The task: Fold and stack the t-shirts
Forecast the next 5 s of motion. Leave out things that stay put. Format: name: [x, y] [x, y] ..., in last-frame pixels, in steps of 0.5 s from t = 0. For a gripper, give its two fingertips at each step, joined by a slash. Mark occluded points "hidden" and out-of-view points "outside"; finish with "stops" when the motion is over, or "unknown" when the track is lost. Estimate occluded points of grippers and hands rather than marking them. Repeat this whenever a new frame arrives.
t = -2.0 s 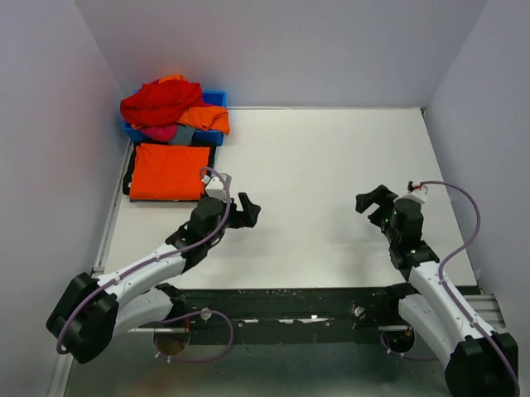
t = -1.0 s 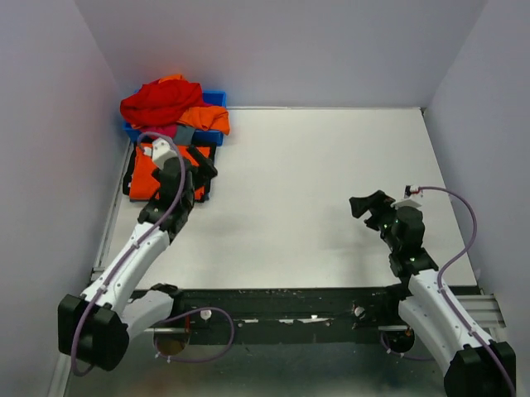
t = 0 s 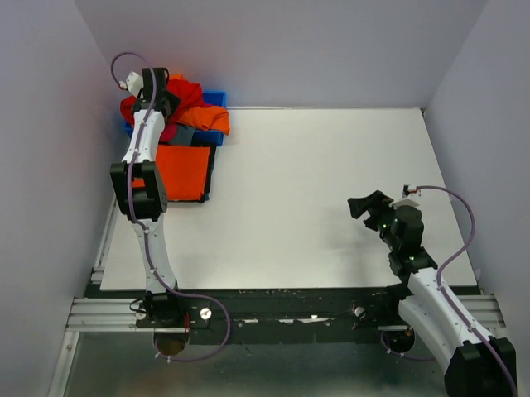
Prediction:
red t-shirt: [161, 103] [165, 102] [256, 103] [369, 158] [380, 212] [378, 213] [358, 212] [333, 210] [318, 209] [319, 209] [318, 198]
robot's left gripper: [167, 112]/[173, 103] [177, 99]/[177, 99] [257, 55]/[257, 55] [280, 103]/[292, 99] [302, 170]/[320, 171] [339, 191]/[354, 193] [330, 207]/[330, 207] [289, 194]/[289, 194] [275, 184]/[289, 185] [305, 193]/[320, 195] [295, 185]/[295, 185]
robot's right gripper: [352, 199]/[369, 208] [352, 199]/[369, 207] [352, 198]/[370, 207] [357, 197]/[376, 206] [358, 197]/[377, 208] [391, 192]/[410, 210] [386, 199]/[405, 216] [361, 196]/[381, 208] [345, 199]/[361, 207] [346, 199]/[346, 199] [355, 181]/[355, 181]

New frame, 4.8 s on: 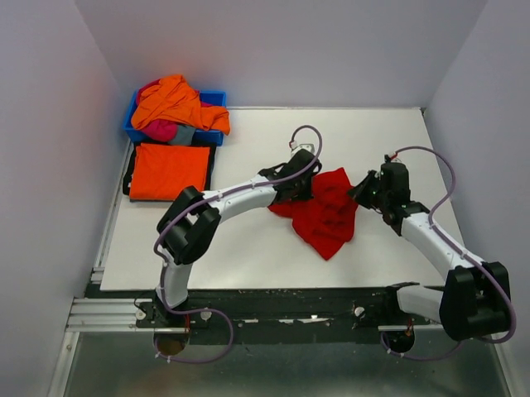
red t-shirt: [320, 209] [317, 180] [314, 151] [313, 166] [323, 138] [319, 89] [314, 167] [309, 215] [306, 215] [308, 213] [306, 205]
robot's left gripper: [308, 194]/[308, 194] [267, 161]/[267, 161] [255, 117]/[255, 117] [244, 132]/[244, 132] [271, 90]/[271, 90] [253, 64]/[253, 64] [270, 180]/[272, 181] [247, 203]/[263, 205] [232, 249]/[247, 247] [245, 240]/[251, 238] [237, 184]/[237, 184]
robot's right gripper: [349, 192]/[349, 192] [371, 153]/[371, 153] [399, 113]/[399, 113] [422, 130]/[422, 130] [399, 98]/[399, 98] [412, 72]/[412, 72] [398, 161]/[398, 161] [385, 185]/[385, 185] [382, 192]/[382, 192] [379, 192]/[379, 192] [372, 178]/[377, 182]

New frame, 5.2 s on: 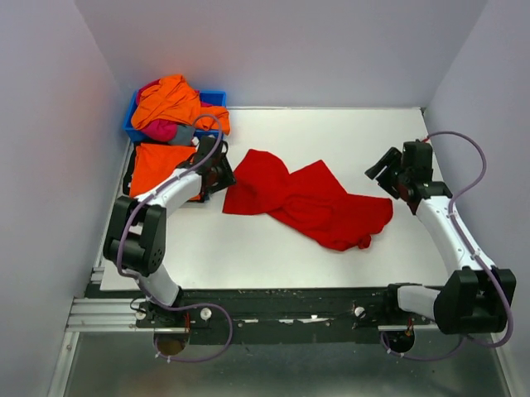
red t-shirt: [305, 202] [305, 202] [305, 202] [305, 201] [305, 201] [305, 201] [305, 201] [316, 195] [319, 168] [326, 167] [294, 207]
robot's left gripper: [224, 187]/[234, 183] [216, 222]/[225, 218] [222, 211]/[231, 204] [227, 201]/[227, 201] [221, 192]/[221, 192] [219, 192]/[219, 192] [218, 192]/[218, 192] [219, 180]/[219, 180] [195, 101]/[195, 101] [149, 83]/[149, 83] [202, 100]/[202, 100]
robot's right gripper: [369, 173]/[383, 184] [373, 216]/[384, 226] [374, 217]/[386, 227] [375, 227]/[385, 237] [379, 231]/[379, 231] [372, 221]/[386, 236] [375, 231]/[375, 231] [385, 199]/[385, 199] [428, 121]/[428, 121] outside [405, 99]/[405, 99]

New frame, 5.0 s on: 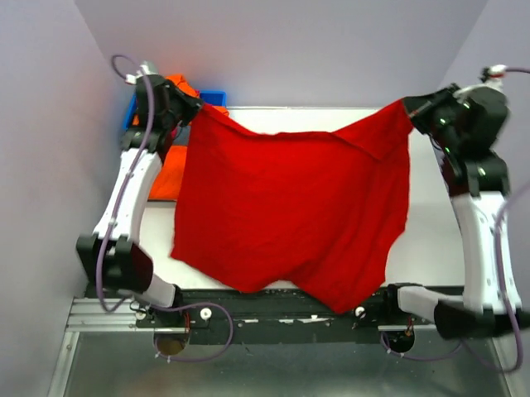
red t-shirt: [294, 207] [330, 80] [315, 122] [311, 167] [309, 174] [310, 175] [310, 175] [309, 166] [308, 163] stops
robot's left gripper: [201, 100]/[201, 100] [206, 21]/[206, 21] [223, 134]/[223, 134] [217, 204]/[217, 204] [210, 199]/[210, 199] [211, 202]/[211, 202] [216, 190]/[216, 190] [223, 166]/[223, 166] [226, 154]/[226, 154] [228, 151]/[228, 151] [228, 142]/[228, 142]
robot's right gripper: [407, 99]/[407, 99] [459, 14]/[459, 14] [399, 136]/[399, 136] [387, 211]/[387, 211] [391, 229]/[391, 229] [398, 227]/[398, 227] [394, 217]/[394, 217] [397, 187]/[397, 187] [391, 173]/[391, 173] [392, 162]/[392, 162] [388, 160]/[388, 160]

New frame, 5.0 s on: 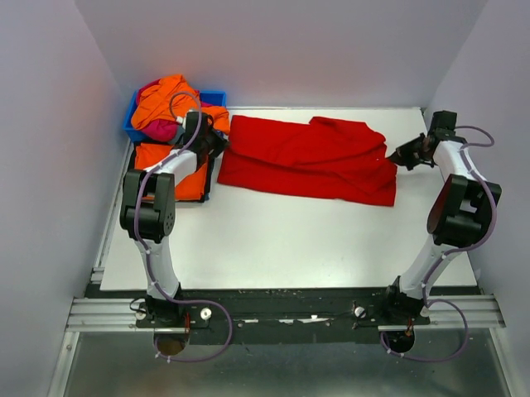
robot's left gripper: [228, 142]/[228, 142] [225, 147]/[232, 140] [220, 169]/[225, 163] [222, 177]/[227, 170] [222, 178]/[227, 172] [222, 185]/[227, 178] [222, 179]/[222, 179] [217, 141]/[217, 141] [202, 168]/[202, 168] [159, 108]/[159, 108] [194, 83]/[194, 83]
robot's right gripper: [388, 160]/[388, 160] [387, 155]/[391, 165] [381, 196]/[385, 205] [381, 202]/[384, 209] [387, 203]/[387, 203] [386, 203]/[386, 203] [387, 201]/[387, 201] [410, 142]/[410, 142] [402, 180]/[402, 180] [451, 130]/[451, 130] [427, 94]/[427, 94]

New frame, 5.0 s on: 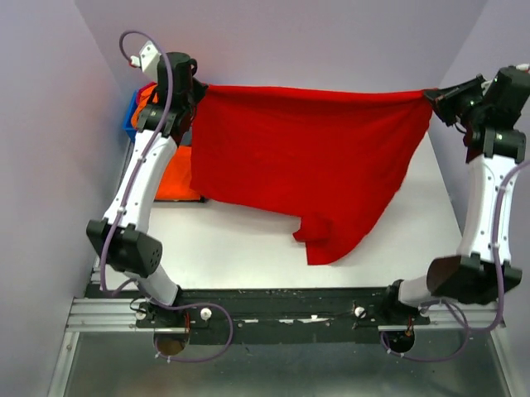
red t-shirt: [308, 156] [321, 95] [311, 144] [302, 183] [302, 195] [303, 200] [303, 200] [303, 200] [307, 201] [316, 202] [321, 203]
robot's left gripper: [194, 82]/[194, 82] [200, 50]/[200, 50] [209, 157]/[209, 157] [203, 219]/[203, 219] [203, 238]/[203, 238] [190, 229]/[198, 220] [210, 206]/[221, 200] [219, 198]/[231, 194] [221, 196]/[233, 192] [233, 179]/[244, 175] [237, 162]/[249, 160]
robot's right gripper: [427, 93]/[427, 93] [438, 40]/[438, 40] [403, 148]/[403, 148] [383, 230]/[383, 230] [392, 247]/[392, 247] [395, 227]/[401, 238] [377, 211]/[377, 211] [376, 206]/[376, 206] [382, 208]/[382, 208] [401, 202]/[401, 202] [386, 179]/[387, 180]

